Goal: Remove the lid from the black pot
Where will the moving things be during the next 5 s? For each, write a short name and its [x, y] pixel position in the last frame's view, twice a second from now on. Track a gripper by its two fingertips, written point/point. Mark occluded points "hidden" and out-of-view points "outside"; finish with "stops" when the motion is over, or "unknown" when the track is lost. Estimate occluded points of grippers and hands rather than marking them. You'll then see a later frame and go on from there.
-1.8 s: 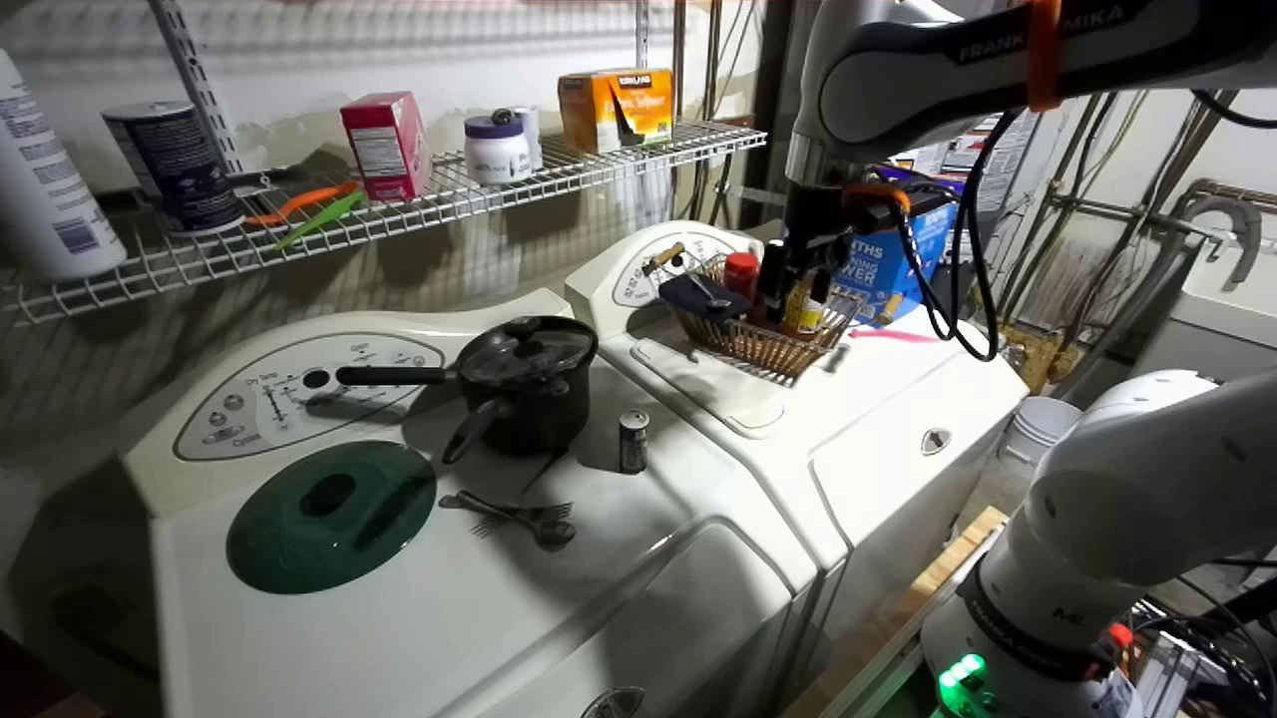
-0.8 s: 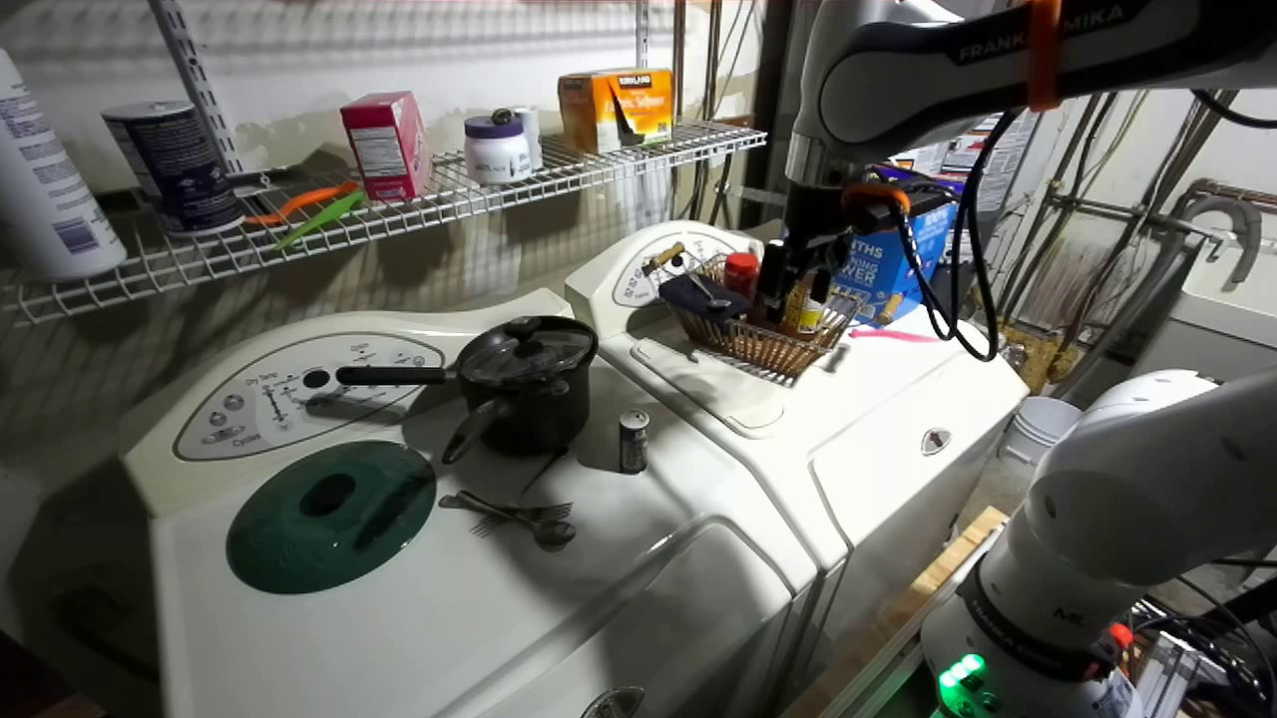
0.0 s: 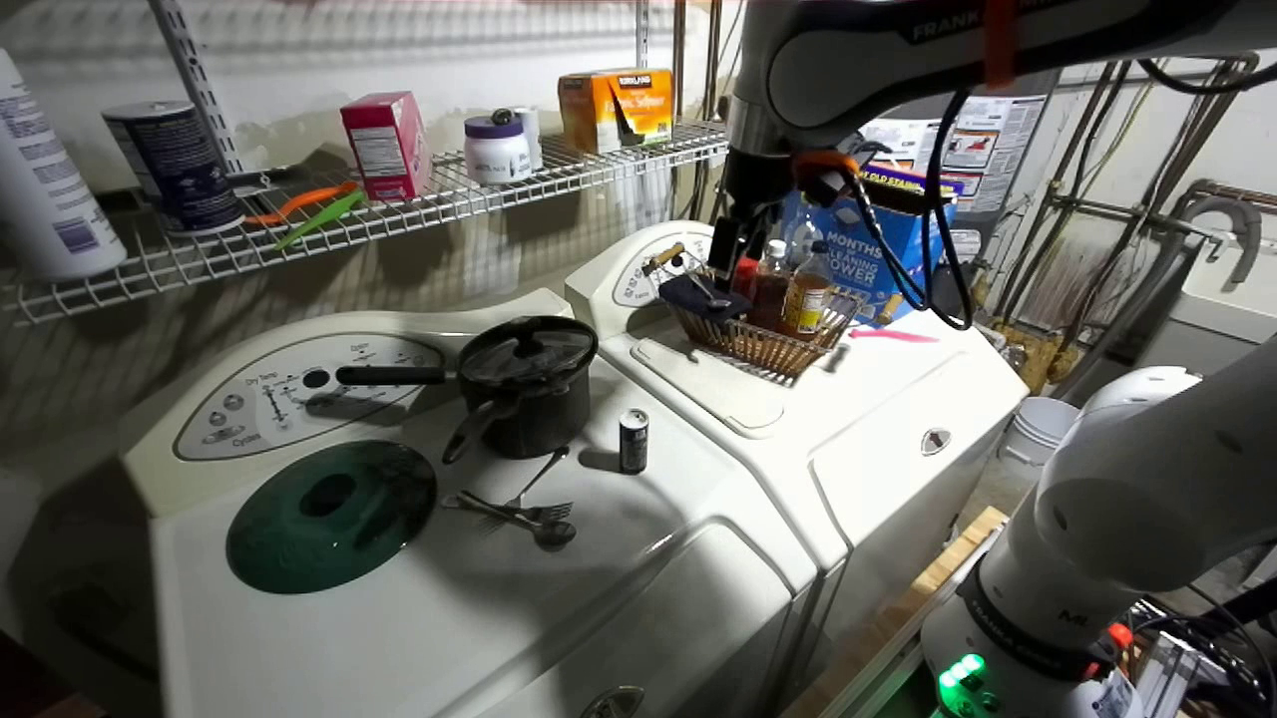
gripper: [754, 257]/[725, 288] [652, 250]/[639, 288] [625, 247]/[616, 287] [603, 246]/[596, 287] [552, 266]/[544, 303] [520, 290]/[508, 323] [521, 305]/[507, 337] [522, 313]/[508, 342] [526, 323]/[513, 346] stops

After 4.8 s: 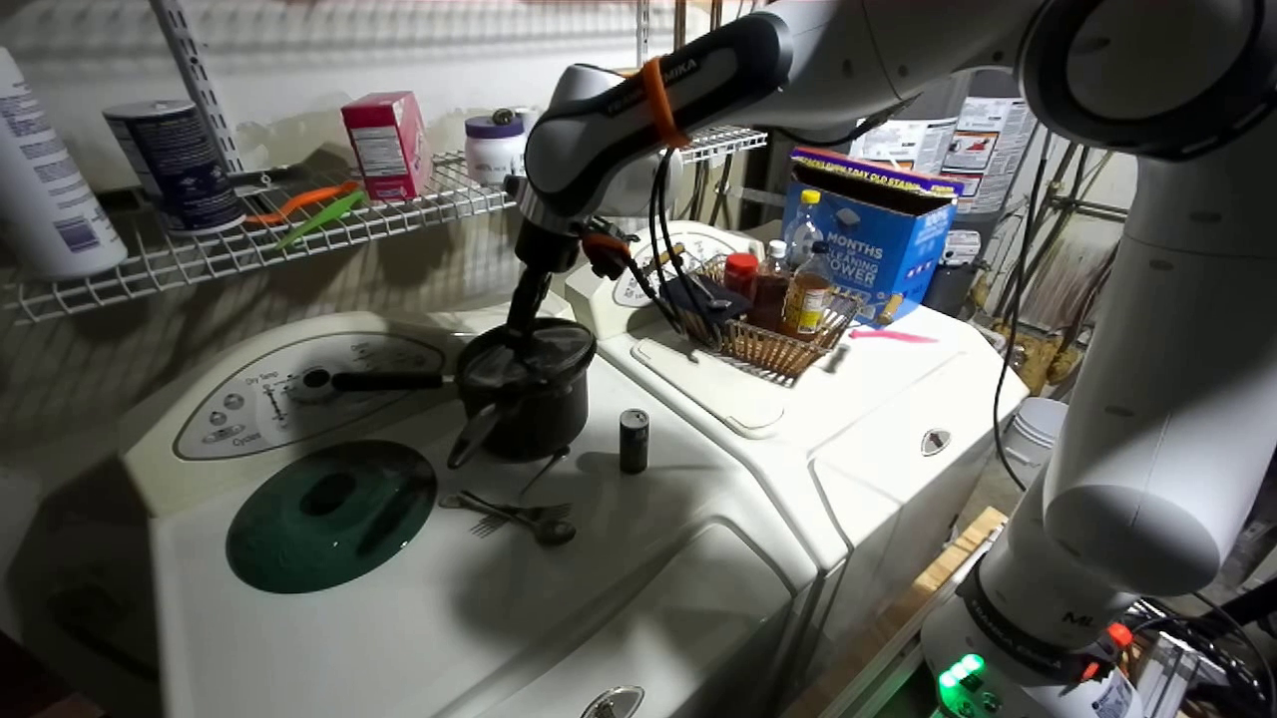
glass lid with black knob: [525, 353] [519, 346] [483, 344] [445, 344] [407, 343] [394, 371] [380, 398] [363, 433] [337, 451] [321, 460] [311, 466]
gripper: [524, 329]/[515, 346] [517, 317]/[507, 335] [480, 291]/[474, 313] [415, 293]/[418, 318] [394, 309]/[399, 334] [392, 340]/[401, 365] [366, 371]/[384, 392] [339, 405]/[366, 422] [310, 426]/[338, 442] [301, 431]/[323, 451] [294, 432]/[309, 455]

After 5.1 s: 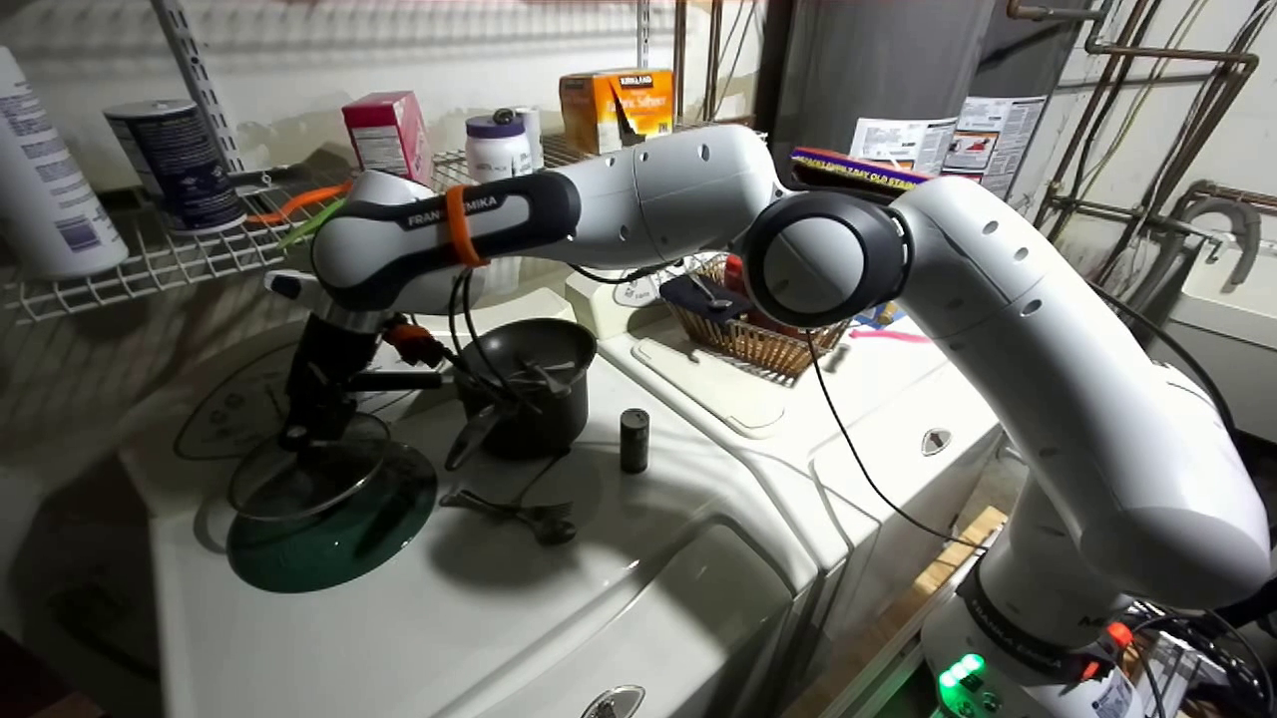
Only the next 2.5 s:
glass lid with black knob: [309, 467] [322, 489] [328, 494] stops
gripper: [296, 435]/[309, 458] [308, 455]/[323, 477] [318, 461]/[334, 482] [313, 445]/[339, 477] [267, 432]/[285, 465] [214, 435]/[187, 462]

